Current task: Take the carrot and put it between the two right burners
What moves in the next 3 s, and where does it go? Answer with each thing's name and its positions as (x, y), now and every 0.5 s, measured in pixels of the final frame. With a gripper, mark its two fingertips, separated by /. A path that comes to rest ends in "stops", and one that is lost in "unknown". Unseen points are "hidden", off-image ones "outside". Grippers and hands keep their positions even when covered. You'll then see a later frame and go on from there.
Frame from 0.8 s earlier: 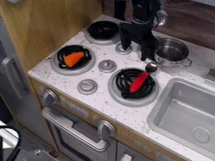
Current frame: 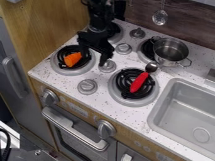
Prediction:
orange toy carrot: (73, 59) (73, 59) (75, 59) (79, 59) (94, 58) (122, 58) (129, 62)
black robot gripper: (84, 57)/(101, 66) (70, 55)/(88, 64) (68, 57)/(84, 63) (72, 57)/(86, 63) (88, 56)/(100, 63) (117, 57)/(128, 64) (122, 57)/(134, 67)

